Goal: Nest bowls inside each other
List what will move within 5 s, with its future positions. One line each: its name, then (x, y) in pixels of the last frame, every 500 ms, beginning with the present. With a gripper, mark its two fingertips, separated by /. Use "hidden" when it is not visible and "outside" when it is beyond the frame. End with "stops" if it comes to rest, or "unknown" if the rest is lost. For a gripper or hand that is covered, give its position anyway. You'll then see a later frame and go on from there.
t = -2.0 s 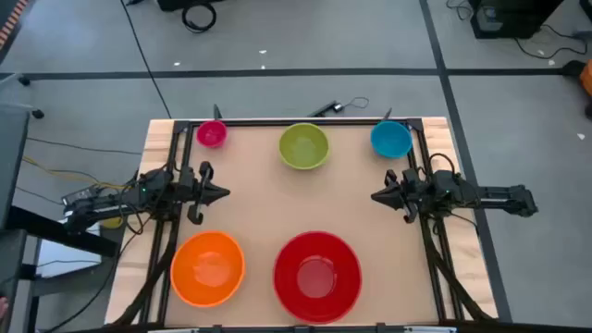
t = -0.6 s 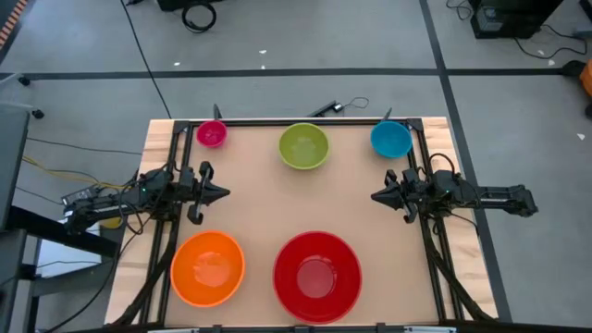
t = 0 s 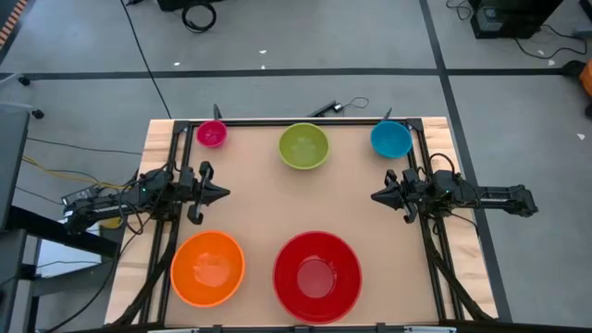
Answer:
orange bowl: (207, 268) (207, 268) (207, 268) (207, 268) (207, 268) (208, 268) (208, 268) (209, 267) (212, 237) (268, 236) (311, 264)
robot's left gripper: (229, 193)/(229, 193) (229, 193)/(229, 193) (229, 193)/(229, 193) (228, 178)/(228, 178) (213, 160)/(213, 160) (210, 169)/(209, 171) (216, 164)/(213, 170) (219, 163)/(219, 168) (212, 157)/(211, 163) (198, 150)/(199, 157) (221, 156)/(224, 162)
robot's right gripper: (372, 197)/(371, 196) (372, 197)/(371, 196) (376, 184)/(376, 182) (372, 166)/(372, 165) (342, 169)/(342, 169) (257, 198)/(258, 196) (228, 233)/(231, 225) (232, 248)/(235, 241) (233, 229)/(233, 228) (289, 191)/(289, 190) (327, 235)/(327, 234)

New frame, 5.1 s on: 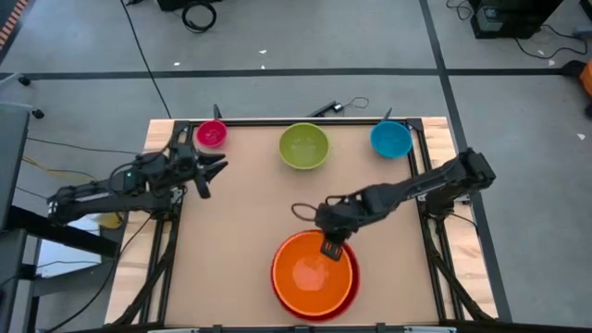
green bowl: (303, 146) (303, 146) (303, 146) (303, 146) (303, 146) (303, 146) (303, 146) (304, 146) (304, 150) (309, 202) (313, 256)
robot's left gripper: (226, 156)/(228, 163) (235, 160)/(238, 166) (241, 165)/(245, 169) (243, 167)/(248, 170) (245, 152)/(249, 154) (246, 151)/(249, 153) (248, 159)/(252, 161) (254, 171)/(258, 173) stops
robot's right gripper: (326, 243)/(326, 241) (322, 228)/(326, 220) (322, 162)/(329, 158) (327, 156)/(334, 154) (307, 137)/(310, 134) (330, 141)/(337, 139) (327, 130)/(334, 129) (320, 148)/(329, 146) (323, 144)/(324, 144) (322, 183)/(323, 182) (323, 241)/(324, 239)

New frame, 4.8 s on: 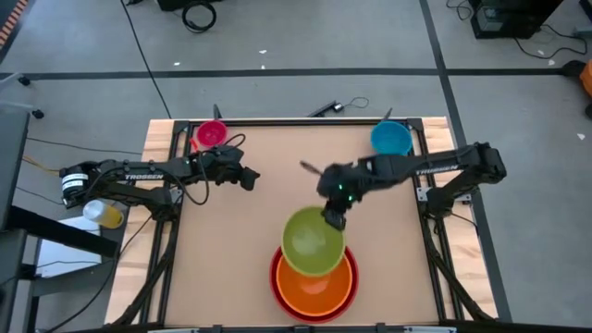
green bowl: (313, 241) (313, 273) (314, 274) (314, 275) (314, 275) (314, 275) (314, 275) (314, 275) (314, 274) (318, 273) (319, 273)
blue bowl: (391, 140) (391, 140) (391, 140) (391, 140) (391, 140) (390, 139) (376, 143) (345, 183) (322, 245) (321, 268) (317, 278)
robot's left gripper: (256, 172)/(260, 174) (256, 171)/(259, 174) (255, 172)/(259, 174) (254, 166)/(258, 169) (253, 164)/(257, 167) (250, 160)/(255, 162) (247, 155)/(252, 156) (262, 168)/(264, 170) (267, 195)/(269, 199) (267, 204)/(268, 208) (263, 205)/(265, 209)
robot's right gripper: (323, 217)/(323, 216) (323, 251)/(325, 247) (323, 236)/(328, 229) (370, 174)/(379, 168) (372, 153)/(380, 148) (372, 151)/(376, 148) (360, 151)/(361, 150) (332, 185)/(333, 184) (324, 264)/(324, 263) (320, 284)/(321, 281) (320, 296)/(322, 289)

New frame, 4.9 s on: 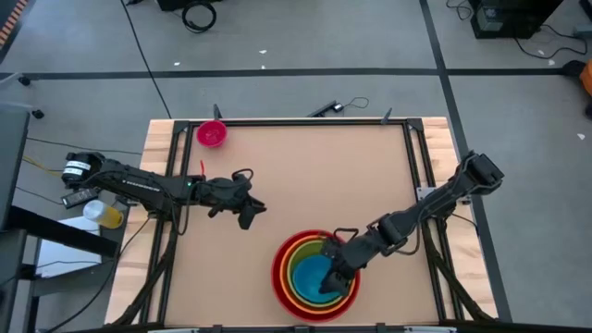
small pink bowl: (211, 134) hidden hidden hidden hidden hidden hidden (285, 140) (300, 147) (315, 154) (321, 232)
robot's left gripper: (264, 205)/(266, 209) (257, 200)/(260, 202) (224, 159)/(228, 162) (217, 143)/(225, 148) (216, 143)/(221, 147) (245, 138)/(245, 139) (266, 149)/(265, 150) (274, 150)/(274, 151) (279, 149)/(279, 150) (283, 148)/(289, 157) (266, 151)/(271, 158)
robot's right gripper: (320, 294)/(322, 287) (309, 268)/(312, 263) (295, 209)/(298, 205) (299, 183)/(301, 180) (304, 155)/(305, 152) (306, 139)/(309, 137) (300, 139)/(305, 132) (292, 139)/(297, 131) (298, 138)/(302, 134) (326, 147)/(327, 147) (325, 225)/(325, 224)

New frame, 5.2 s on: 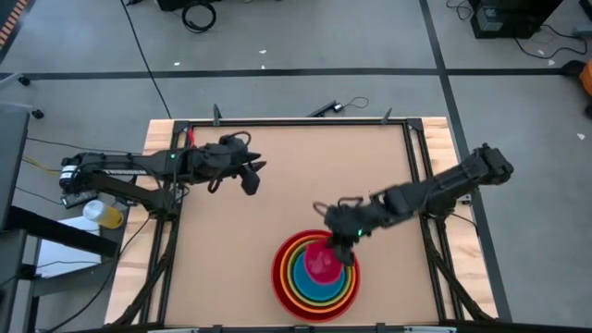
small pink bowl: (324, 263) (318, 277) (320, 273) stops
robot's left gripper: (260, 155)/(265, 162) (255, 171)/(259, 178) (252, 168)/(257, 175) (227, 139)/(232, 145) (241, 143)/(242, 149) (229, 158)/(230, 161) (224, 163)/(225, 164) (232, 180)/(232, 180) (225, 182)/(225, 182) (230, 187)/(230, 187) (230, 187)/(230, 188)
robot's right gripper: (325, 246)/(325, 245) (323, 267)/(326, 263) (343, 234)/(349, 229) (357, 168)/(359, 162) (358, 151)/(358, 151) (353, 174)/(353, 174) (364, 177)/(364, 177) (366, 185)/(366, 185) (379, 187)/(379, 187) (373, 193)/(372, 192) (372, 195)/(371, 193)

